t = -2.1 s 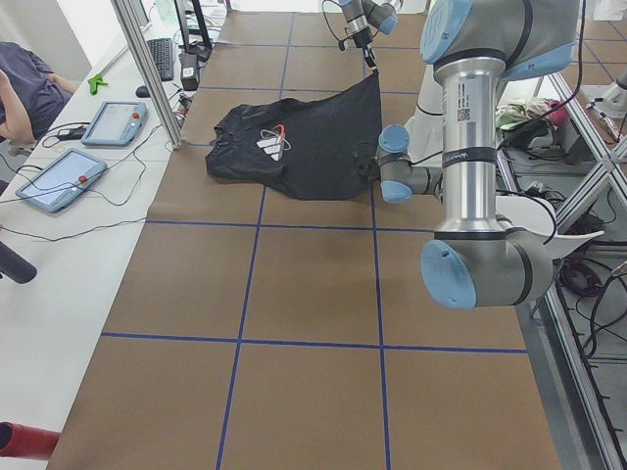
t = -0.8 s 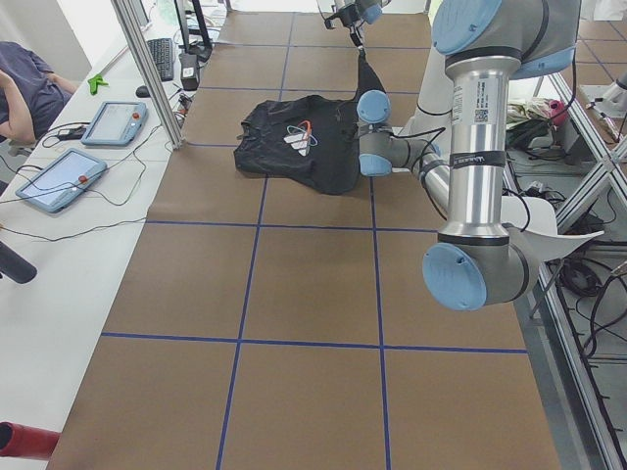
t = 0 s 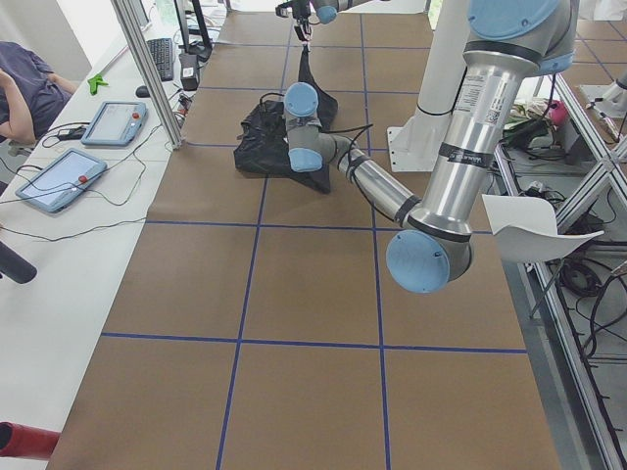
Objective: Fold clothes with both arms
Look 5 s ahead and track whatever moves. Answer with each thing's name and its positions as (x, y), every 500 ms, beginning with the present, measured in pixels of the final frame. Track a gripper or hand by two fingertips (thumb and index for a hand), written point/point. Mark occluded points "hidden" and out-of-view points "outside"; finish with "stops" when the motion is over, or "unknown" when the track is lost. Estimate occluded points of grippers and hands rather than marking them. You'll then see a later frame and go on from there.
robot's left gripper: (293, 133)/(293, 133) (273, 146)/(273, 146) (265, 154)/(265, 154) (260, 156)/(260, 155) (259, 161)/(259, 160) (255, 167)/(255, 166) (255, 165)/(255, 165) (255, 161)/(255, 161) (255, 157)/(255, 157) (253, 162)/(251, 155) (254, 170)/(246, 147)
robot's right gripper: (307, 51)/(307, 51) (281, 50)/(281, 50) (271, 61)/(271, 61) (272, 72)/(272, 72) (271, 72)/(271, 72) (268, 70)/(268, 70) (266, 69)/(266, 69) (264, 69)/(264, 69) (263, 70)/(263, 70) (260, 71)/(266, 70) (260, 70)/(271, 68)

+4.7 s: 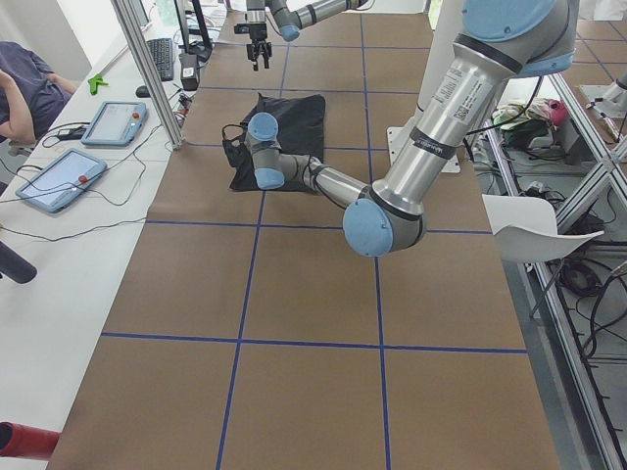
black t-shirt: (282, 144) (282, 144) (282, 144) (282, 144) (282, 144) (282, 143) (285, 142) (303, 136) (318, 133) (327, 134) (327, 134)
robot's left gripper: (254, 167)/(248, 152) (253, 169)/(245, 146) (251, 163)/(243, 139) (251, 163)/(243, 139) (252, 163)/(244, 140) (252, 163)/(244, 140) (252, 164)/(243, 141) (253, 168)/(244, 144) (254, 171)/(245, 148) (267, 172)/(258, 150) (308, 183)/(300, 161)
robot's right gripper: (258, 70)/(268, 68) (270, 75)/(280, 73) (307, 99)/(315, 94) (313, 100)/(320, 94) (318, 101)/(324, 95) (321, 103)/(325, 99) (322, 93)/(323, 93) (350, 89)/(350, 89) (388, 95)/(388, 95) (371, 91)/(374, 88) (339, 77)/(346, 75)

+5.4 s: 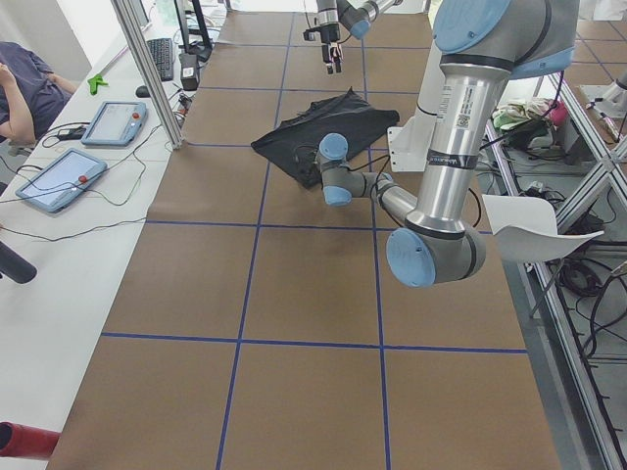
black t-shirt: (327, 134) (327, 134) (327, 134) (324, 136) (317, 139) (310, 142) (298, 145) (289, 148) stops
robot's left gripper: (323, 187)/(314, 166) (319, 188)/(310, 168) (317, 187)/(309, 170) (312, 182)/(309, 176) (298, 180)/(298, 179) (268, 178)/(268, 178) (240, 166)/(240, 166) (225, 165)/(225, 164) (222, 167)/(221, 165) (223, 169)/(218, 149) (234, 177)/(230, 156)
robot's right gripper: (332, 73)/(339, 72) (331, 72)/(338, 71) (331, 72)/(338, 71) (331, 72)/(339, 71) (331, 72)/(339, 71) (330, 73)/(338, 72) (329, 74)/(337, 73) (328, 74)/(335, 73) (327, 75)/(335, 73) (323, 76)/(329, 75) (324, 85)/(325, 81)

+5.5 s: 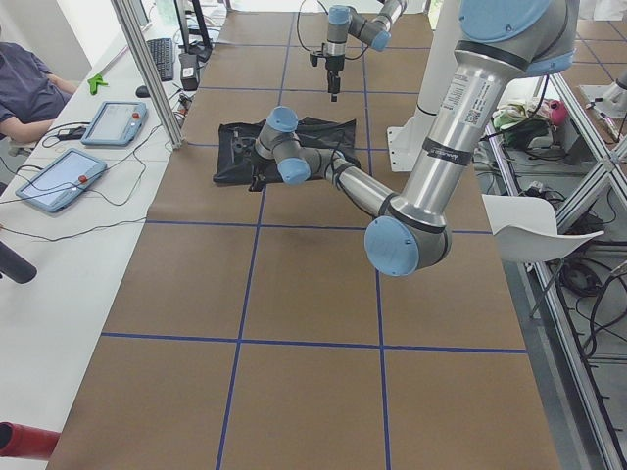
robot's right gripper: (335, 101)/(331, 93) (345, 115)/(337, 104) (347, 122)/(339, 110) (348, 124)/(341, 113) (349, 124)/(342, 112) (346, 123)/(340, 111) (343, 118)/(337, 106) (337, 110)/(332, 98) (329, 118)/(324, 106) (324, 124)/(320, 110) (323, 124)/(319, 110)

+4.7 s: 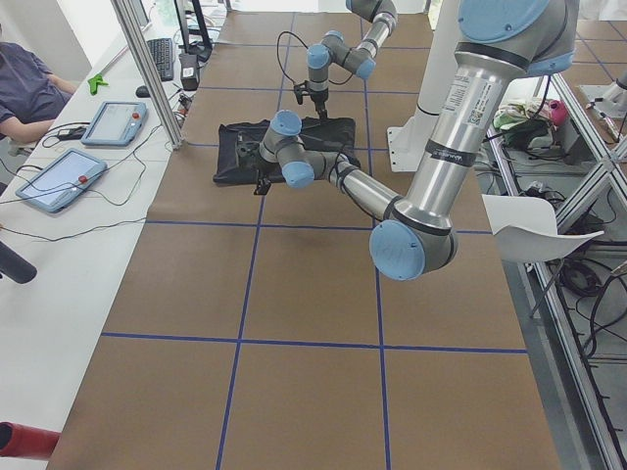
person's hand: outside outside outside outside outside outside outside (53, 73)/(54, 78) (15, 38)/(9, 40) stops
robot's right gripper: (324, 124)/(319, 110) (321, 123)/(317, 109) (316, 115)/(312, 101) (314, 107)/(310, 94) (314, 118)/(309, 104) (313, 126)/(308, 112) (314, 127)/(308, 112) (314, 126)/(308, 112) (311, 122)/(306, 108) (308, 116)/(303, 101) (302, 107)/(298, 94)

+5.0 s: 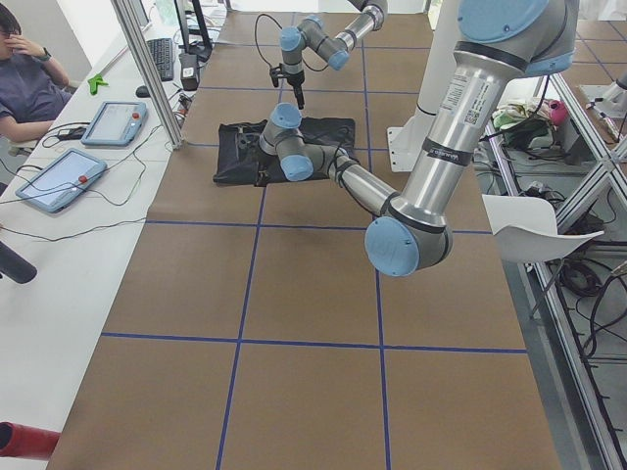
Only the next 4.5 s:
person's hand: (12, 37)/(5, 40) (13, 34)/(8, 33) (15, 31)/(10, 26) (19, 31)/(17, 24) (25, 36)/(26, 26) (25, 35)/(24, 25) (22, 34)/(21, 23) (20, 33)/(17, 21) (21, 29)/(17, 17) (22, 25)/(17, 13)
robot's left gripper: (256, 184)/(254, 162) (257, 185)/(255, 163) (257, 187)/(255, 165) (257, 186)/(255, 164) (257, 182)/(255, 160) (256, 178)/(255, 155) (274, 161)/(273, 137) (304, 164)/(299, 139) (343, 172)/(335, 150) (361, 176)/(353, 156)
robot's right gripper: (302, 108)/(298, 94) (290, 113)/(286, 99) (271, 127)/(268, 112) (267, 127)/(264, 112) (264, 114)/(260, 99) (259, 101)/(256, 88) (283, 93)/(282, 83) (301, 84)/(302, 77) (307, 83)/(308, 79) (307, 83)/(308, 80)

